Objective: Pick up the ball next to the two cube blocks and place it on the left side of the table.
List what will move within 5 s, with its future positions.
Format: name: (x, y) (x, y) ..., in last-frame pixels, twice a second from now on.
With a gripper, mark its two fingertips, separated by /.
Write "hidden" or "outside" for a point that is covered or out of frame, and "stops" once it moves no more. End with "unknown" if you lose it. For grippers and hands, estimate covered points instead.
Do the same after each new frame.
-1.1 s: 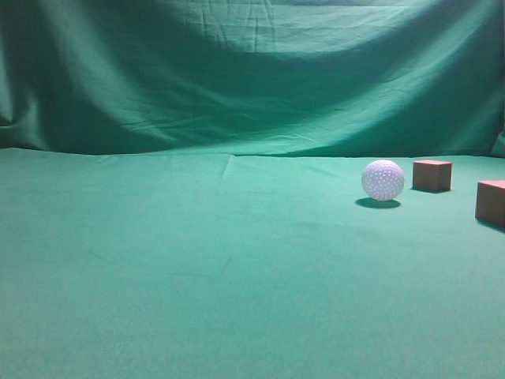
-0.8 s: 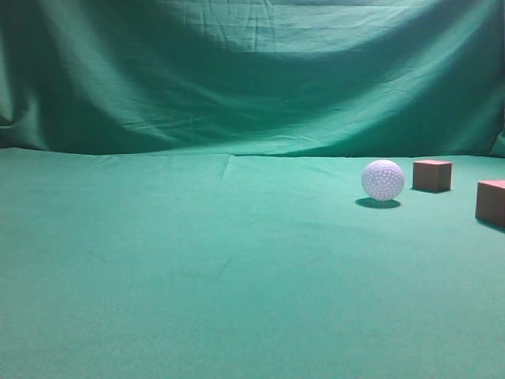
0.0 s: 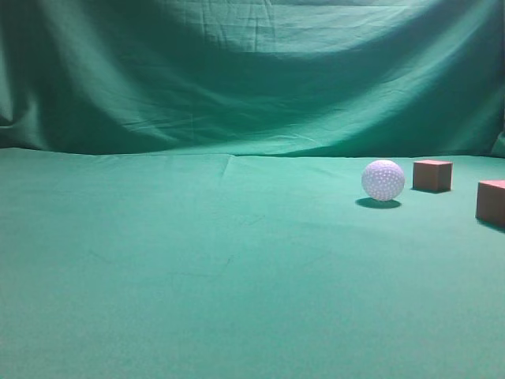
white dimpled ball: (383, 180) (383, 180) (383, 180) (383, 180) (384, 180) (389, 179) (292, 101) (130, 133) (9, 161) (15, 170) (14, 171)
robot's right gripper: outside outside outside (437, 52)/(437, 52) (353, 139)/(398, 141) (363, 191)/(388, 188) (271, 101)/(293, 107) (36, 74)/(66, 80) outside/(14, 162) outside/(25, 175) outside

